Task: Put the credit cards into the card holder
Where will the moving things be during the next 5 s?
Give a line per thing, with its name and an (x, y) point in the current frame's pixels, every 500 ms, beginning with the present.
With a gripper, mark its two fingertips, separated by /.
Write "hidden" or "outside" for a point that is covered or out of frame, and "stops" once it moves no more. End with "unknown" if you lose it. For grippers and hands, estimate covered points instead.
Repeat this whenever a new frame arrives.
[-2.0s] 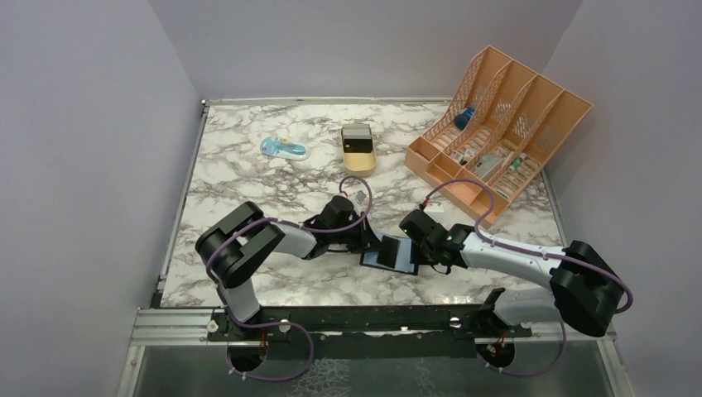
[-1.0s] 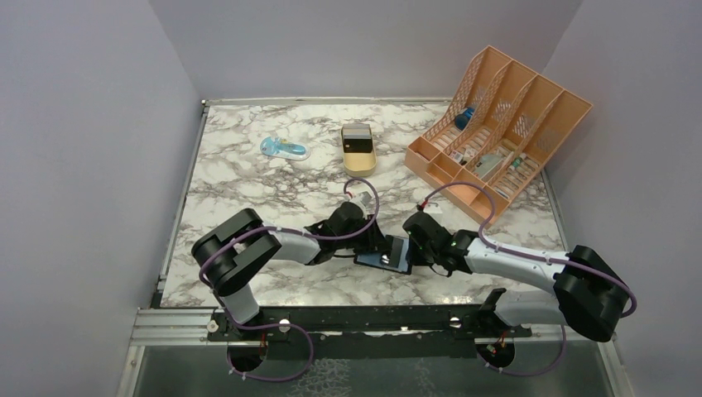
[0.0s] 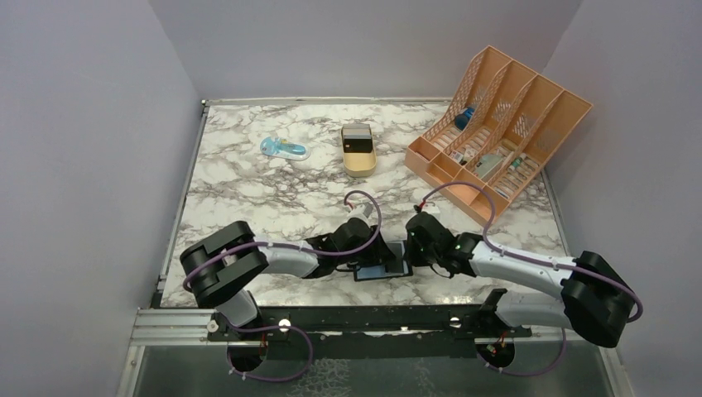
tan oval card tray: (358, 150) (358, 150) (358, 150) (357, 151) (357, 152) (353, 158) (337, 183) (323, 203) (317, 210) stops
robot's left gripper: (386, 257)/(394, 256) (373, 244)/(385, 244) (346, 156)/(363, 163) (339, 138)/(349, 146) (338, 145)/(346, 149) (339, 154)/(339, 154) (323, 178)/(323, 178) (299, 211)/(302, 211) (295, 201)/(312, 201) (302, 188)/(321, 212) (309, 194)/(318, 222)
robot's right gripper: (405, 256)/(410, 255) (399, 247)/(409, 247) (396, 242)/(409, 242) (395, 238)/(408, 238) (395, 239)/(409, 238) (396, 235)/(409, 234) stops

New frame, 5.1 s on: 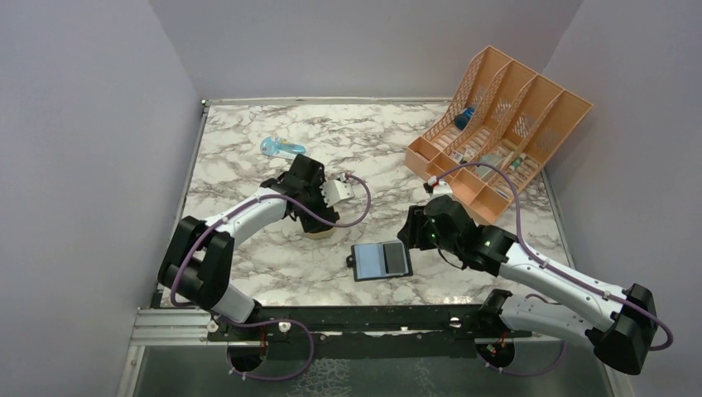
black credit card: hidden hidden hidden hidden hidden hidden hidden hidden (342, 186) (362, 205) (371, 212)
black credit card: hidden hidden hidden hidden hidden hidden hidden hidden (342, 186) (361, 204) (370, 211)
robot's left gripper: (310, 195)/(319, 223) (312, 195)/(319, 222) (311, 193)/(316, 213) (308, 184)/(313, 202) (311, 186)/(313, 196) (312, 192)/(313, 195) (313, 194)/(313, 196) (319, 193)/(319, 193) (331, 188)/(331, 188) (358, 204)/(358, 204) (366, 212)/(366, 212)
robot's right gripper: (399, 234)/(413, 232) (399, 233)/(413, 232) (400, 232)/(413, 231) (400, 232)/(413, 231) (400, 232)/(413, 231) (400, 232)/(413, 230) (400, 232)/(413, 230) (398, 233)/(411, 232) (385, 232)/(396, 231) (371, 225)/(378, 224) (370, 224)/(376, 223)

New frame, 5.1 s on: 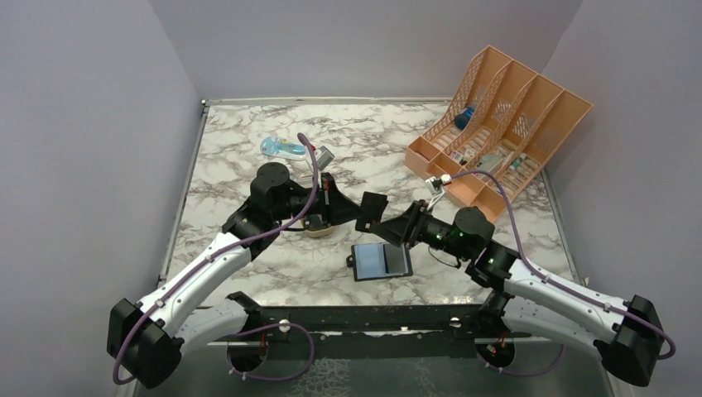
black credit card: (372, 213) (375, 216) (379, 222) (378, 226) (378, 227) (386, 240) (387, 242) (391, 249) (390, 258) stops
black credit card: (371, 212) (372, 213) (374, 217) (375, 219) (376, 222) (364, 206) (351, 250) (346, 257) stops
robot's left gripper: (367, 212)/(367, 212) (368, 214)/(368, 214) (370, 217)/(370, 217) (371, 220)/(371, 220) (370, 221)/(370, 221) (360, 208)/(360, 208) (349, 250)/(349, 250) (345, 256)/(345, 256) stops
robot's right gripper: (371, 226)/(376, 224) (376, 229)/(380, 227) (391, 226)/(393, 226) (389, 221)/(390, 221) (390, 223)/(390, 222) (393, 235)/(394, 235) (392, 236)/(393, 235) (394, 241)/(395, 241) (394, 251)/(395, 251) stops

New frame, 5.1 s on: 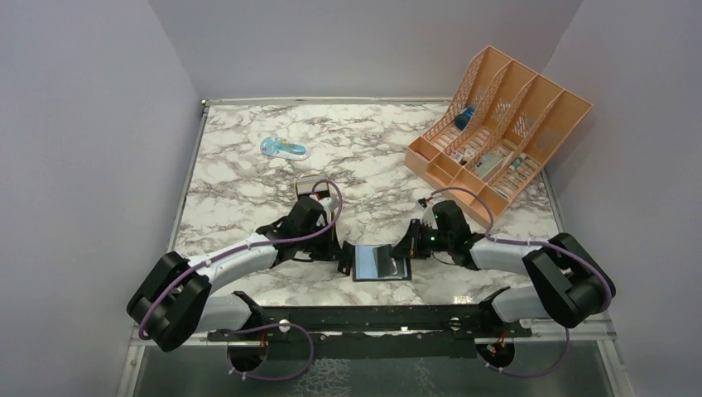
black credit card: (386, 261) (388, 261) (389, 262) (388, 263) (389, 263) (391, 263) (395, 263) (396, 263) (396, 263) (399, 263) (403, 263)
robot's right gripper: (390, 253)/(391, 254) (390, 252)/(391, 253) (392, 255)/(393, 255) (389, 249)/(399, 252) (385, 257)/(397, 259) (373, 263)/(386, 264) (370, 257)/(381, 257) stops

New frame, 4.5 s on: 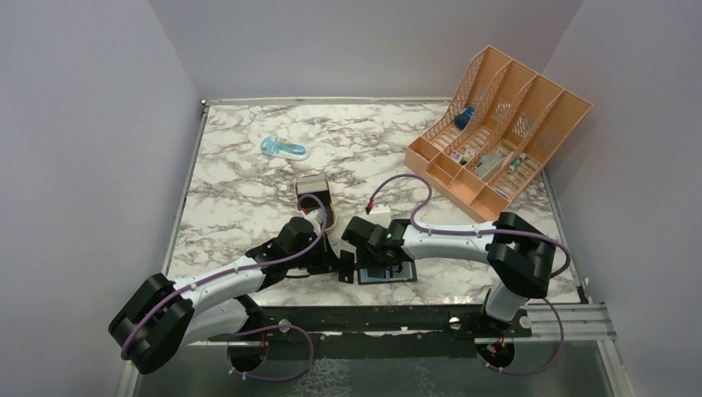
black credit card: (347, 267) (347, 266) (346, 266) (347, 264) (354, 260) (358, 265) (359, 277) (361, 280) (363, 282) stops
robot's left gripper: (345, 266)/(345, 266) (344, 266)/(344, 266) (344, 265)/(344, 265) (344, 265)/(344, 265) (351, 256)/(351, 256) (355, 263)/(355, 263) (356, 276)/(356, 276) (359, 279)/(359, 279) (362, 280)/(362, 280) (361, 285)/(361, 285) (359, 285)/(359, 285)

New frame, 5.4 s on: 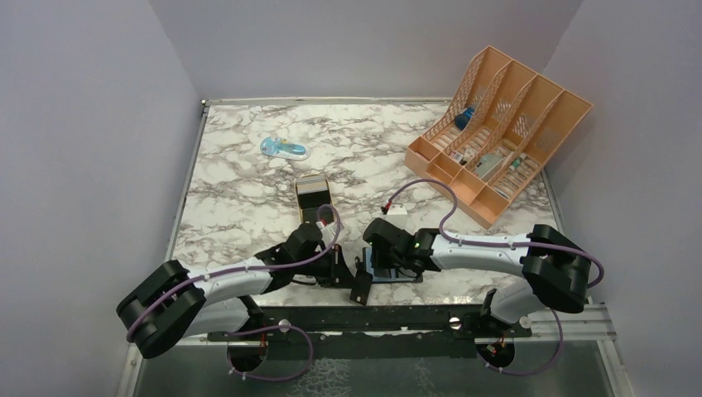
black credit card: (361, 287) (364, 284) (374, 275) (385, 267) (383, 265) (384, 264) (385, 264) (387, 264) stops
robot's left gripper: (359, 286)/(359, 286) (363, 282)/(363, 282) (370, 274)/(370, 274) (384, 265)/(384, 265) (381, 264)/(381, 264) (382, 264)/(382, 264) (383, 264)/(383, 264) (385, 263)/(385, 263) stops
robot's right gripper: (373, 258)/(385, 257) (371, 258)/(386, 257) (369, 251)/(392, 250) (379, 240)/(399, 239) (409, 240)/(420, 240) (410, 250)/(418, 250) (411, 253)/(418, 254) (411, 259)/(417, 259) stops

